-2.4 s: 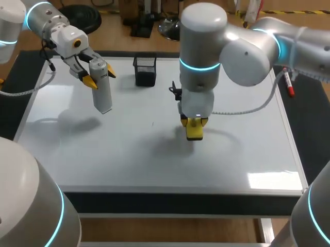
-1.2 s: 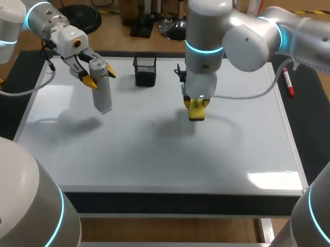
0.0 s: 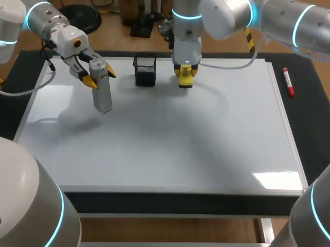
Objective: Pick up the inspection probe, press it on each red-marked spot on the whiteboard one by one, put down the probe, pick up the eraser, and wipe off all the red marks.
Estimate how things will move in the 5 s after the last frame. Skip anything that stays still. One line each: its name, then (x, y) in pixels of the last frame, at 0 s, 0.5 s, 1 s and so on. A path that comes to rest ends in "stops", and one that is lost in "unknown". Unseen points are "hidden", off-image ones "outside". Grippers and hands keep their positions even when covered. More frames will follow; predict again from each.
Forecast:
gray inspection probe: (101, 86) (101, 86) (101, 86) (101, 86) (101, 86) (101, 86) (101, 86) (101, 86) (101, 86) (101, 86) (103, 78)
robot's right gripper: (186, 74) (185, 75) (186, 77) (187, 77) (191, 73) (205, 66) (216, 58) (209, 43) (206, 36) stops

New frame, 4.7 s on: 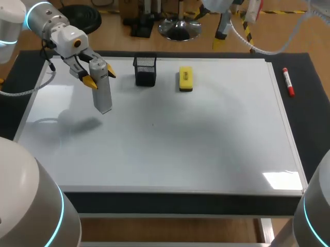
gray inspection probe: (101, 86) (104, 72) (107, 57) (117, 40) (129, 32) (138, 32) (140, 34) (142, 36) (144, 38) (144, 41) (144, 44)
robot's left gripper: (105, 79) (107, 63) (114, 47) (123, 29) (135, 21) (145, 19) (149, 22) (148, 24) (149, 25) (148, 28) (149, 30)

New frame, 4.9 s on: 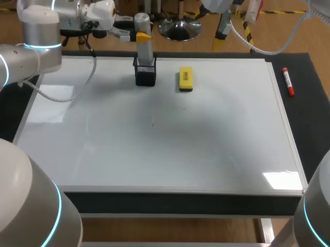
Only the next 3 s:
gray inspection probe: (144, 43) (145, 47) (145, 51) (145, 54) (146, 57) stops
robot's left gripper: (149, 29) (149, 34) (149, 39) (150, 44) (151, 45) (150, 43) (144, 39)

